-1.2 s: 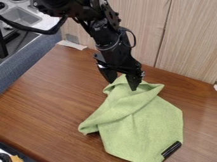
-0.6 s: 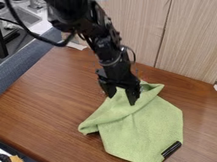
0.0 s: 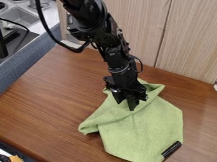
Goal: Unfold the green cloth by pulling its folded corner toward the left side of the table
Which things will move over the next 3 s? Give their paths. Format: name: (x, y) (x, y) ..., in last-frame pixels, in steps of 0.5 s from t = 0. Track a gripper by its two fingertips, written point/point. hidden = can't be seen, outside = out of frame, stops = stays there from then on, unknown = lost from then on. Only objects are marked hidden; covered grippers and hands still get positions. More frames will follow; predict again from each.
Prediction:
green cloth: (138, 120) (138, 120) (134, 116) (125, 113) (116, 113) (110, 113) (109, 113)
black robot gripper: (119, 103)/(132, 111) (123, 104)/(129, 107) (103, 87)/(109, 90) (71, 79)/(77, 82) (47, 91)/(54, 93) (39, 100)/(50, 99) (38, 95)/(57, 96)

